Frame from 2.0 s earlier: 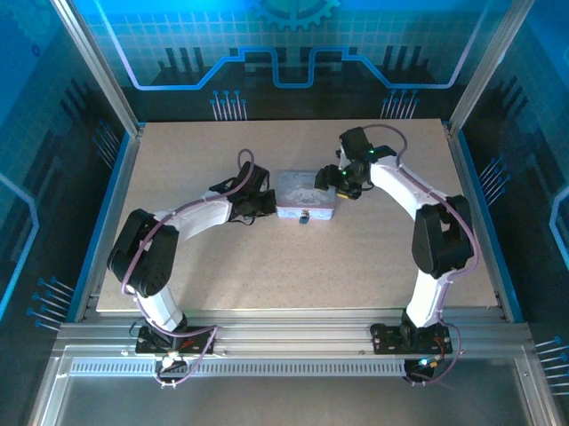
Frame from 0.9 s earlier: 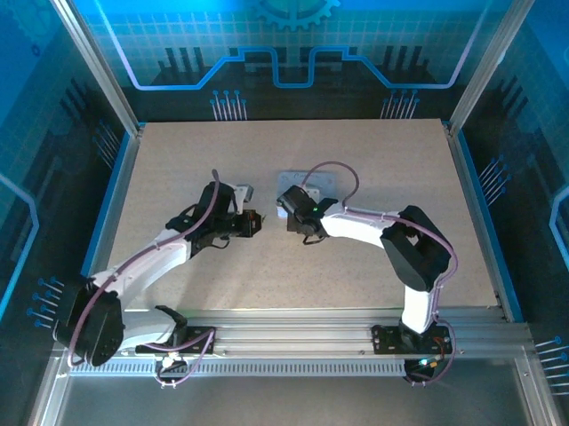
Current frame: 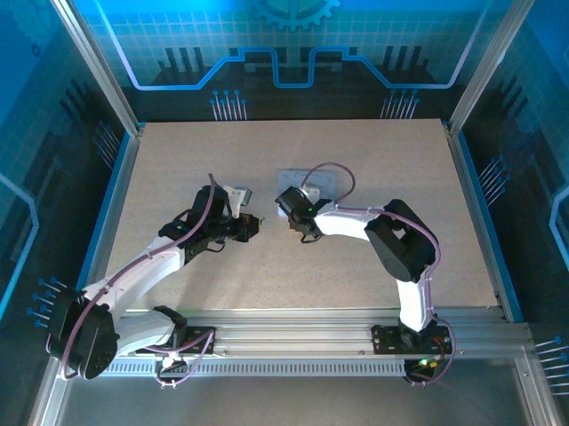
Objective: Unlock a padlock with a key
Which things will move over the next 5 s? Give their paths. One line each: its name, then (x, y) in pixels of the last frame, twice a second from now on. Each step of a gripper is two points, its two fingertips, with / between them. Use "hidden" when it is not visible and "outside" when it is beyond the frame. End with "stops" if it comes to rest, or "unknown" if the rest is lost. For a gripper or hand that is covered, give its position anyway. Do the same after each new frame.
light blue tin box: (307, 193) (308, 192) (306, 192) (303, 193) (300, 193) (298, 194) stops
small silver key: (262, 220) (265, 221) (269, 222) (275, 223) (281, 224) (284, 224) (284, 225) (284, 220) stops
robot's left gripper: (258, 221)/(258, 221) (261, 222)/(261, 222) (267, 228)/(267, 228) (273, 227)/(273, 227) (279, 225)/(279, 225) (282, 223)/(282, 223) (280, 225)/(280, 225) (280, 221)/(280, 221) (282, 218)/(282, 218) stops
robot's right gripper: (301, 215)/(314, 217) (305, 213)/(310, 214) (300, 216)/(305, 216) (293, 215)/(298, 216) (291, 212)/(295, 214) stops

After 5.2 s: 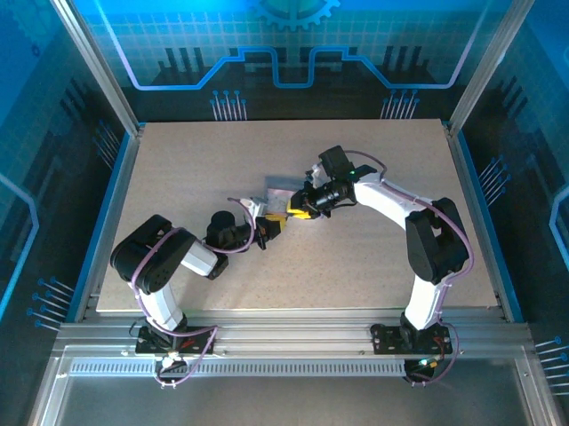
light blue tin box: (295, 197) (297, 197) (300, 199) (302, 203) (302, 207) (302, 207) (302, 206) (303, 205) (303, 204) (301, 206) (300, 208)
small blue padlock: (292, 212) (293, 212) (296, 217) (298, 226) (299, 232) (298, 232) (298, 231) (298, 230) (299, 229) (299, 232) (299, 234)
small silver key: (287, 217) (289, 217) (292, 224) (293, 233) (293, 237) (293, 237) (293, 237) (293, 236) (294, 236) (295, 239) (295, 241)
robot's left gripper: (284, 216)/(284, 216) (288, 212)/(288, 212) (292, 225)/(292, 225) (291, 233)/(291, 233) (293, 236)/(293, 236) (292, 236)/(292, 236) (292, 235)/(292, 235) (293, 234)/(293, 234) (291, 235)/(291, 235) (293, 240)/(293, 240) (292, 240)/(292, 240)
robot's right gripper: (291, 210)/(294, 212) (291, 207)/(295, 210) (295, 219)/(300, 222) (297, 221)/(311, 230) (298, 225)/(311, 237) (293, 223)/(302, 234) (293, 223)/(302, 233) (293, 224)/(301, 234) (298, 228)/(301, 231) (301, 234)/(302, 235) (302, 235)/(306, 239)

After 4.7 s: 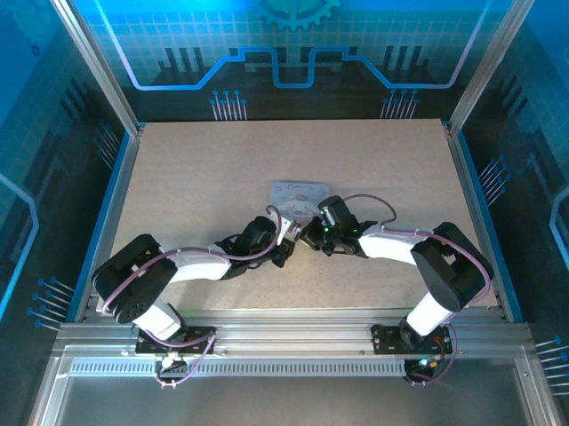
small blue padlock: (299, 233) (299, 234) (299, 234) (299, 234) (298, 235) (297, 235) (304, 234) (312, 233) (316, 233) stops
small silver key: (295, 241) (295, 241) (295, 241) (295, 241) (295, 242) (294, 243) (302, 244) (310, 245) (314, 245) stops
robot's right gripper: (303, 236)/(303, 236) (304, 237)/(312, 246) (307, 227)/(315, 238) (296, 228)/(305, 237) (296, 233)/(304, 239) (298, 236)/(300, 237) (314, 239)/(315, 239) (322, 229)/(323, 229) (318, 236)/(318, 236) stops

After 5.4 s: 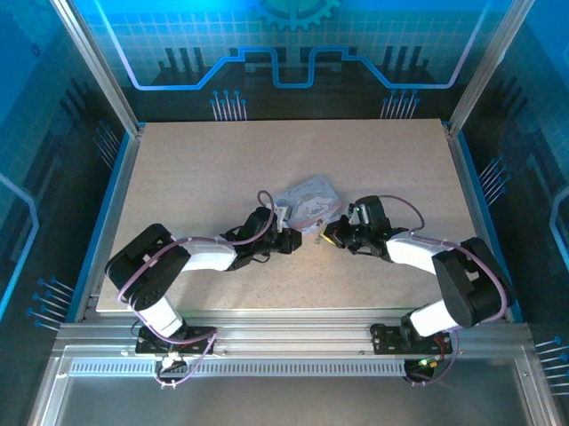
light blue tin box: (309, 206) (310, 206) (311, 205) (310, 204) (310, 200) (309, 192) stops
small blue padlock: (323, 230) (326, 228) (328, 225) (330, 220) (331, 218) (330, 211) (316, 211) (300, 241) (312, 253) (323, 249) (323, 249)
small silver key: (318, 240) (321, 238) (325, 234) (326, 230) (327, 228) (327, 221) (315, 222) (303, 252) (311, 263) (317, 259) (317, 259)
robot's left gripper: (299, 234)/(301, 234) (300, 232)/(303, 232) (301, 230)/(303, 231) (300, 230)/(302, 230) (300, 226)/(303, 226) (289, 211)/(292, 211) (276, 205)/(282, 205) (248, 214)/(257, 214) (237, 229)/(246, 229) (230, 231)/(242, 231) (194, 204)/(225, 203)
robot's right gripper: (325, 232)/(325, 232) (330, 231)/(330, 231) (333, 226)/(333, 226) (334, 221)/(334, 221) (336, 219)/(336, 219) (338, 216)/(338, 216) (324, 203)/(324, 203) (295, 238)/(295, 238) (309, 258)/(310, 258) (324, 246)/(341, 249) (367, 191)/(400, 196)

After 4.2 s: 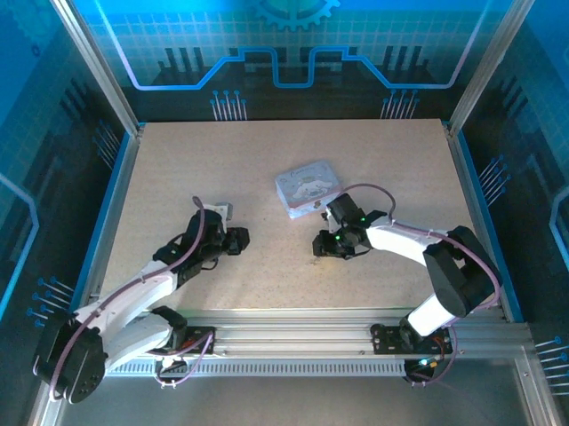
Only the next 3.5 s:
robot's left gripper: (235, 230)/(245, 231) (217, 227)/(238, 228) (178, 196)/(208, 190) (173, 209)/(203, 205) (175, 204)/(205, 201) (180, 196)/(209, 194) (183, 196)/(212, 196) (183, 197)/(213, 197)
robot's right gripper: (317, 250)/(325, 251) (334, 225)/(362, 229) (381, 187)/(414, 193) (388, 190)/(418, 196) (376, 186)/(405, 188) (382, 173)/(414, 174) (372, 202)/(402, 202) (371, 198)/(401, 197)

